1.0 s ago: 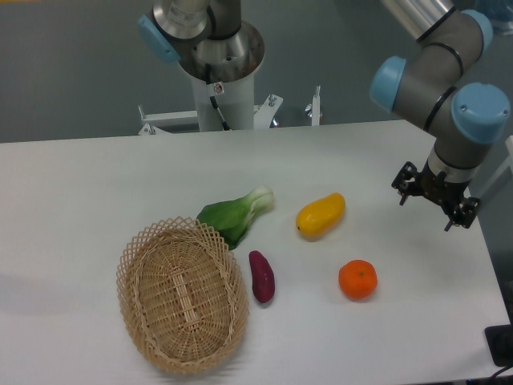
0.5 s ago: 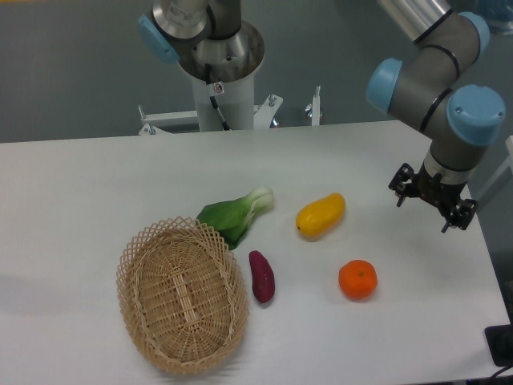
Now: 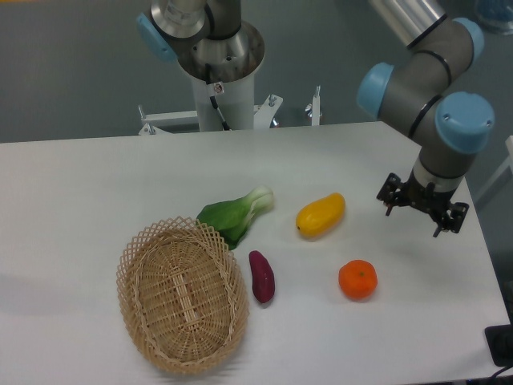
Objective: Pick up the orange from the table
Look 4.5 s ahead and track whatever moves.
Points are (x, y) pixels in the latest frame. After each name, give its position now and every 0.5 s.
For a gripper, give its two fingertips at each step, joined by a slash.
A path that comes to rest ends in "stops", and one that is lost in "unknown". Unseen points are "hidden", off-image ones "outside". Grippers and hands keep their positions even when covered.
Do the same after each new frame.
orange: (358, 279) (358, 279) (358, 279) (358, 279) (358, 279) (358, 279) (360, 278) (364, 277) (378, 274) (390, 266)
gripper: (436, 231)/(392, 211) (402, 248)/(356, 234) (395, 278)/(349, 266) (382, 276)/(339, 261) (376, 275)/(333, 260) (376, 284)/(334, 268) (380, 280)/(341, 266) (378, 278)/(351, 269) (394, 274)/(366, 265) (407, 265)/(378, 258)

